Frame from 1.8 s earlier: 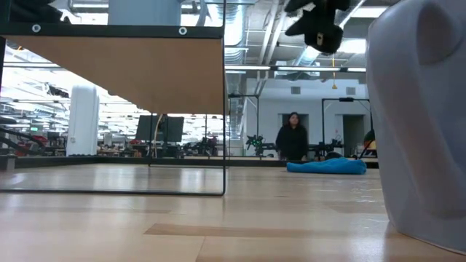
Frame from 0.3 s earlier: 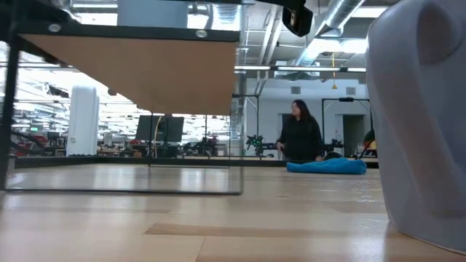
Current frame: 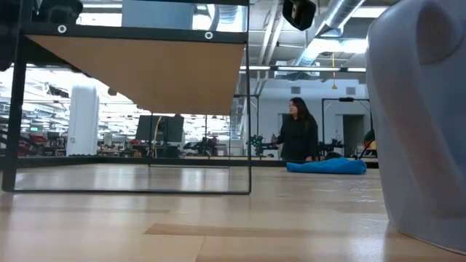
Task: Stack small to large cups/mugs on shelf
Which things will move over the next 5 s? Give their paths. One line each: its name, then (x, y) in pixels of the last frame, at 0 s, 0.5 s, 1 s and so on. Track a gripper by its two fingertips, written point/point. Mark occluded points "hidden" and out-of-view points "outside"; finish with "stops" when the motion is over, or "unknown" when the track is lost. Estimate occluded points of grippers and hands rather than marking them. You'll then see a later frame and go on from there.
robot's left gripper: (135, 55)/(135, 55) (131, 59)/(131, 59) (121, 71)/(121, 71) (121, 75)/(121, 75) (120, 79)/(120, 79) (119, 83)/(119, 83) stops
robot's right gripper: outside outside outside outside (333, 4)/(327, 32) outside/(333, 18) outside outside outside outside outside

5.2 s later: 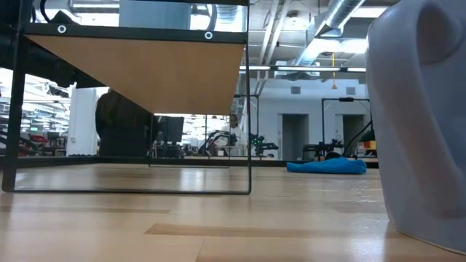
lavender faceted mug: (437, 122) (437, 122) (437, 122) (437, 122) (437, 122) (437, 122) (437, 122) (437, 122) (446, 121) (431, 122) (393, 123)
robot's left gripper: (119, 84)/(119, 84) (119, 84)/(119, 84) (119, 85)/(119, 85) (117, 90)/(117, 90) (116, 93)/(116, 93) stops
robot's right gripper: outside outside outside outside outside outside outside outside outside outside (423, 150)/(420, 149)

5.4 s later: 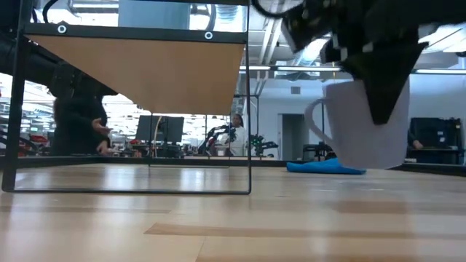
lavender faceted mug: (363, 124) (353, 84) (343, 44) (342, 42) (337, 59) (332, 62) (336, 72) (321, 95) (322, 106) (344, 105) (360, 108)
robot's right gripper: (373, 135)/(371, 135) (351, 63)/(351, 63) (336, 42)/(336, 43) (334, 45)/(335, 46) (319, 73)/(321, 74) (306, 69)/(308, 70) (303, 75)/(305, 76) (273, 104)/(275, 105) (273, 111)/(276, 111) (297, 115)/(299, 115) (305, 115)/(308, 115)

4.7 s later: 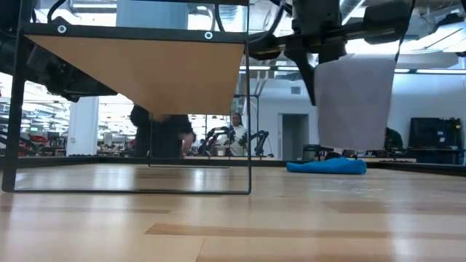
lavender faceted mug: (355, 104) (364, 110) (372, 116) (365, 125) (359, 134) (372, 136) (379, 136) stops
robot's right gripper: (308, 115)/(311, 115) (298, 112)/(301, 112) (306, 120)/(310, 120) (299, 138)/(303, 139) (291, 138)/(312, 141) (298, 133)/(320, 135) (303, 119)/(325, 120) (295, 56)/(313, 58) (294, 39)/(305, 44) (290, 45)/(297, 50) (253, 40)/(260, 46)

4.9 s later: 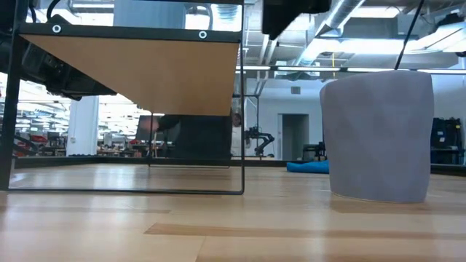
lavender faceted mug: (377, 136) (377, 136) (377, 136) (377, 136) (377, 136) (374, 136) (371, 136) (369, 136) (366, 136) (357, 137) (339, 105)
robot's right gripper: (259, 40)/(267, 46) (255, 47)/(261, 54) (315, 33)/(309, 40) (346, 72)/(333, 76) (326, 67)/(312, 72) (335, 105)/(321, 107) (319, 109)/(306, 110) (320, 118)/(306, 120) (311, 120)/(308, 120) (316, 122)/(316, 122) (314, 99)/(314, 99)

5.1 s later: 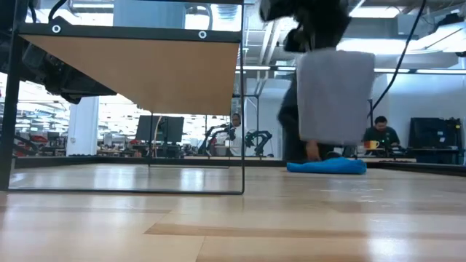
lavender faceted mug: (336, 97) (308, 67) (280, 37) (258, 21) (240, 18) (222, 18) (205, 20) (207, 20) (208, 21) (206, 23) (204, 25)
robot's right gripper: (314, 84)/(314, 84) (313, 46)/(313, 46) (293, 49)/(293, 49) (277, 16)/(277, 16) (246, 26)/(246, 26) (236, 18)/(236, 18) (223, 30)/(223, 30) (228, 31)/(228, 31) (228, 31)/(228, 31) (224, 27)/(224, 27) (219, 32)/(219, 32)

